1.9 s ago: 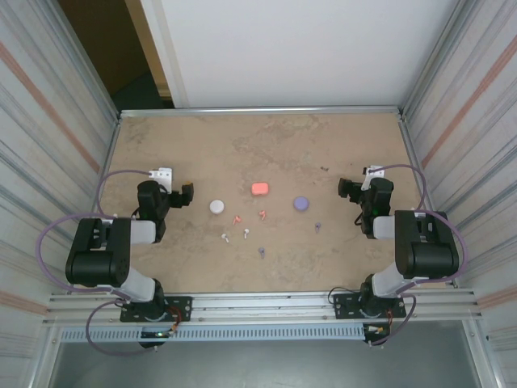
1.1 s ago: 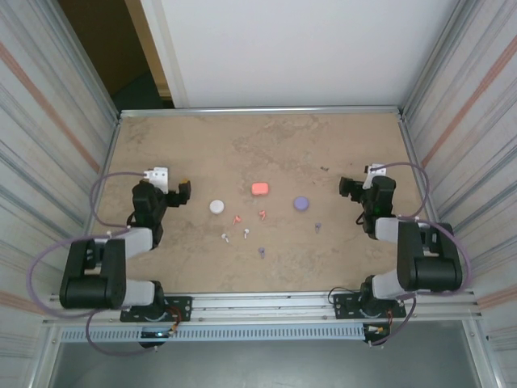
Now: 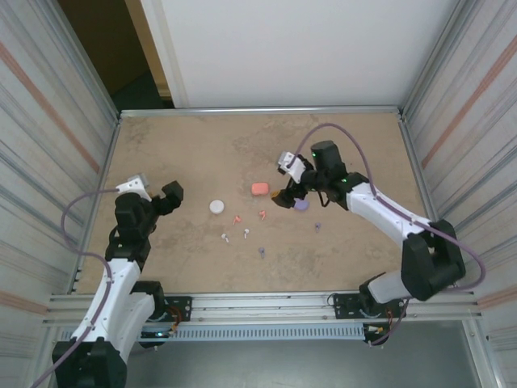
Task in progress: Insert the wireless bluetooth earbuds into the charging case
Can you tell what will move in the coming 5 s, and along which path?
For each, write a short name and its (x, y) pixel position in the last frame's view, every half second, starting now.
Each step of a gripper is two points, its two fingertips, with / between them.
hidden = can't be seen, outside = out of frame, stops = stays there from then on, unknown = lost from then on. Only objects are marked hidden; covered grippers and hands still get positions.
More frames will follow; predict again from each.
pink charging case: (259, 188) (259, 188) (259, 188) (259, 188) (259, 188) (259, 188) (263, 185) (267, 181) stops
robot's left gripper: (151, 193)/(175, 182) (151, 197)/(175, 186) (151, 196)/(175, 186) (151, 197)/(174, 186) (151, 197)/(174, 186) (152, 198)/(175, 187) (175, 189)/(194, 181) (225, 176)/(238, 178) (252, 181)/(263, 186) (261, 181)/(270, 186) (265, 181)/(271, 185)
robot's right gripper: (273, 192)/(286, 166) (266, 194)/(270, 168) (266, 197)/(267, 173) (263, 194)/(263, 175) (264, 197)/(264, 181) (262, 194)/(263, 184) (264, 187)/(265, 175) (270, 187)/(272, 174) stops

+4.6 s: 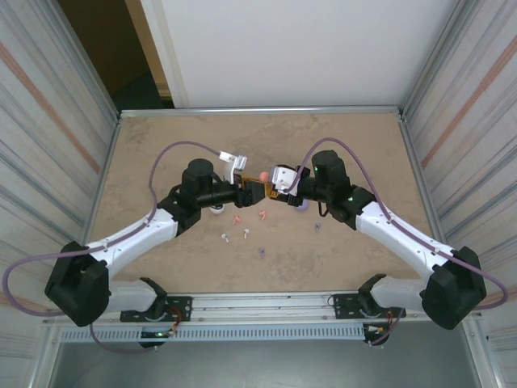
pink charging case: (266, 179) (266, 179) (266, 179) (264, 180) (263, 181) (263, 181) (263, 181) (262, 181) (260, 180) (261, 179) (251, 183)
robot's left gripper: (262, 182)/(270, 186) (266, 181)/(272, 184) (269, 182)/(272, 183) (265, 180)/(268, 182) (264, 179)/(266, 184) (264, 178)/(266, 185) (264, 179)/(266, 185) (264, 178)/(266, 185) (264, 180)/(266, 186) (264, 180)/(266, 186) (249, 182)/(252, 188)
robot's right gripper: (269, 186)/(272, 173) (269, 187)/(272, 173) (270, 186)/(273, 172) (274, 200)/(287, 168) (285, 196)/(303, 169) (280, 183)/(296, 154) (270, 180)/(283, 152) (268, 174)/(282, 147) (267, 167)/(281, 141) (269, 162)/(284, 136) (280, 159)/(300, 139)

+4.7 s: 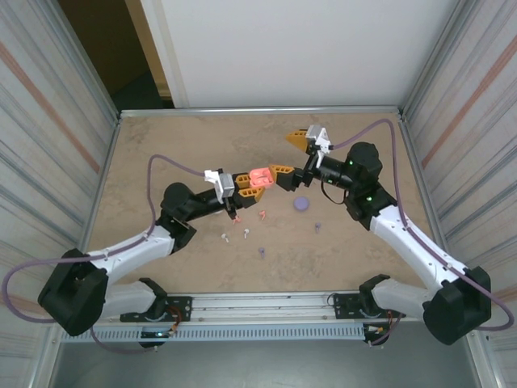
pink charging case: (261, 179) (244, 185) (228, 190) (223, 194) stops
robot's left gripper: (261, 179)/(264, 186) (241, 185)/(244, 191) (228, 190)/(232, 196) (222, 194)/(226, 200) stops
robot's right gripper: (272, 163)/(288, 137) (284, 160)/(306, 149) (268, 185)/(284, 183) (245, 203)/(256, 201) (237, 212)/(248, 209) (233, 216)/(243, 212) (234, 217)/(243, 214) (233, 217)/(241, 214) (235, 218)/(240, 216) (236, 218)/(239, 217) (243, 213)/(245, 212)

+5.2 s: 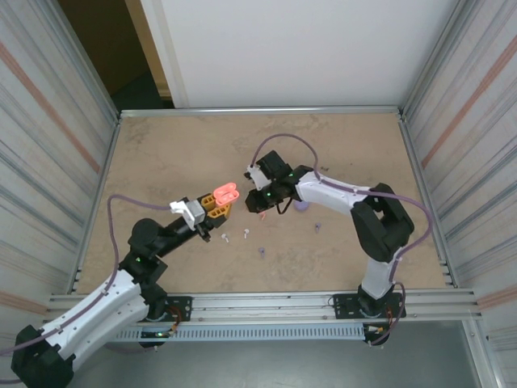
pink charging case: (226, 196) (225, 195) (232, 196) (234, 196) (235, 195) (236, 195) (237, 194) (236, 193) (235, 191) (232, 190) (229, 189)
pink earbud: hidden (259, 191) (260, 188) (255, 189) (248, 191) (241, 193) (237, 194) (234, 196) (232, 194) (228, 193) (226, 192)
robot's left gripper: (225, 196)/(229, 202) (225, 196)/(229, 201) (232, 197)/(235, 202) (235, 197)/(239, 201) (238, 195)/(241, 200) (238, 195)/(241, 200) (238, 195)/(241, 199) (237, 194)/(241, 199) (236, 193)/(239, 197) (232, 191)/(235, 196) (228, 189)/(231, 195)
robot's right gripper: (250, 206)/(252, 205) (262, 189)/(265, 188) (267, 184)/(269, 182) (254, 184)/(256, 183) (245, 187)/(247, 185) (241, 190)/(242, 188) (238, 192)/(240, 189) (234, 194)/(242, 184) (247, 180)/(258, 168) (268, 178)/(281, 172) (269, 189)/(280, 187)

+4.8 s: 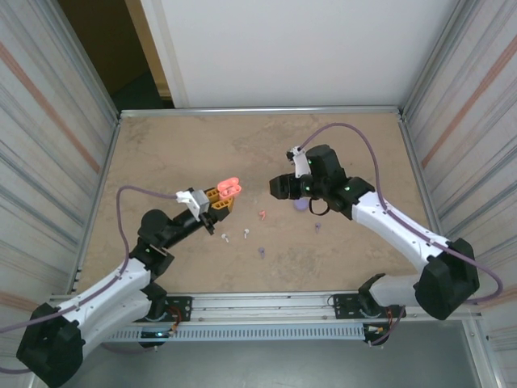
pink charging case: (229, 189) (231, 188) (232, 189) (233, 189) (233, 190) (233, 190) (233, 190) (232, 189) (232, 192) (232, 199) (238, 198)
pink earbud: (225, 192) (227, 192) (228, 193) (229, 193) (229, 194) (229, 194) (229, 194) (228, 193) (228, 196) (229, 202) (235, 200)
robot's left gripper: (229, 191)/(232, 195) (229, 188)/(233, 194) (231, 188)/(235, 195) (232, 189)/(236, 196) (232, 189)/(236, 196) (232, 190)/(236, 196) (232, 189)/(236, 196) (231, 189)/(235, 196) (230, 196)/(234, 201) (230, 202)/(234, 206) (240, 200)/(243, 204)
robot's right gripper: (271, 183)/(284, 180) (267, 197)/(278, 196) (266, 204)/(276, 204) (260, 204)/(270, 204) (259, 208)/(268, 207) (260, 212)/(268, 211) (260, 211)/(265, 211) (261, 211)/(264, 211) (262, 204)/(266, 203) (267, 191)/(271, 190) (270, 185)/(274, 183)

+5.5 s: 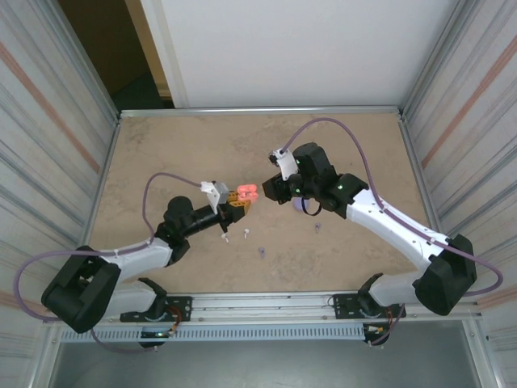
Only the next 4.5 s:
pink charging case: (246, 194) (249, 193) (250, 193) (250, 193) (250, 191) (253, 188) (255, 186) stops
pink earbud: (243, 196) (246, 194) (246, 195) (246, 194) (246, 193) (250, 191) (252, 189) stops
robot's left gripper: (247, 196)/(250, 200) (250, 195)/(253, 199) (251, 196)/(254, 200) (252, 195)/(254, 199) (252, 194)/(254, 198) (253, 190)/(255, 195) (256, 187)/(259, 193) stops
robot's right gripper: (264, 184)/(268, 182) (261, 184)/(265, 181) (260, 185)/(264, 183) (258, 186)/(262, 183) (257, 188)/(264, 182) (269, 172)/(279, 166) (270, 176)/(278, 170) (262, 179)/(270, 171) (265, 179)/(274, 171) (263, 186)/(271, 178)

